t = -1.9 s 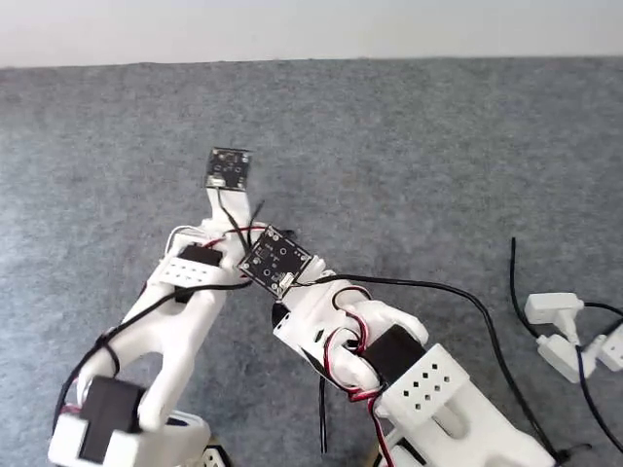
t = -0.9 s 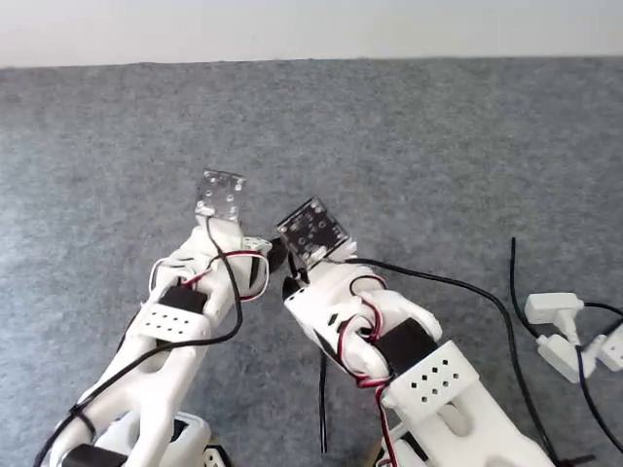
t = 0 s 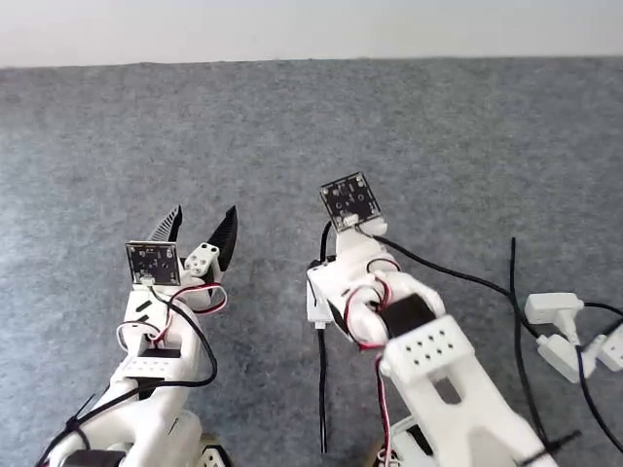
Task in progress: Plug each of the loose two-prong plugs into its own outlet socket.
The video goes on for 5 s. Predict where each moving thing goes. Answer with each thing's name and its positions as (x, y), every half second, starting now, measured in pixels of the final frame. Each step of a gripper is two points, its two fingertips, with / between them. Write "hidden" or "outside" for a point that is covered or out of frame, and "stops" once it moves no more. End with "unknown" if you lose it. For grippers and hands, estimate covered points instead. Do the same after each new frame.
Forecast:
white outlet socket with black cord: (319, 302) (319, 302) (319, 302) (319, 302) (319, 302) (319, 302) (320, 302) (321, 306) (321, 309) (326, 309) (327, 312)
white two-prong plug with black cord: (328, 271) (329, 266) (330, 261) (331, 256) (328, 270) (328, 275) (326, 281) (323, 289) (322, 291) hidden hidden
right gripper: (319, 271)/(336, 266) (320, 266)/(337, 260) (321, 260)/(338, 255) (322, 255)/(339, 249) (319, 269)/(336, 263) (319, 274)/(335, 269) (317, 280)/(334, 274) (315, 289)/(332, 283) (314, 293)/(342, 280) (312, 306)/(349, 289) (313, 311)/(342, 296)

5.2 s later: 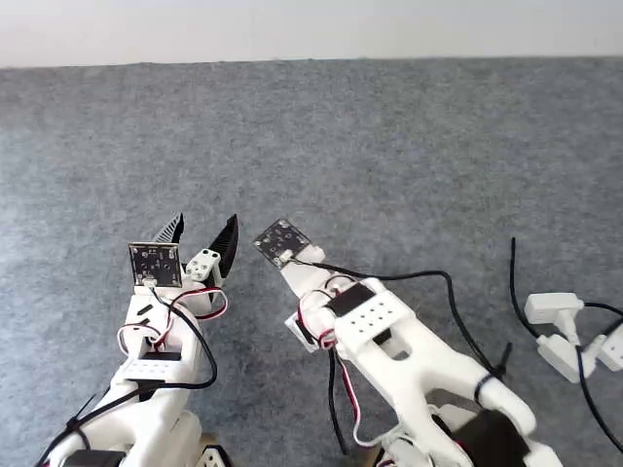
white outlet socket with black cord: (327, 313) (313, 301) (350, 285) (472, 271) (545, 269) (530, 277) (514, 281) stops
white two-prong plug with black cord: hidden (290, 279) (337, 265) (471, 248) (540, 247) (522, 254) (509, 258) stops
left gripper: (182, 212)/(236, 214) (182, 212)/(236, 214) (182, 212)/(236, 214) (184, 215)/(237, 217) (186, 217)/(238, 219) (185, 217)/(226, 218) (162, 213)/(179, 213) (142, 238)/(147, 237) (131, 284)/(137, 282) (119, 307)/(124, 304) (106, 329)/(112, 326)
right gripper: (313, 312)/(339, 299) (301, 303)/(323, 289) (338, 285)/(361, 275) (460, 266)/(484, 267) (534, 259)/(568, 271) (536, 254)/(579, 272) (506, 272)/(542, 283) (486, 297)/(507, 301) (483, 315)/(490, 316) stops

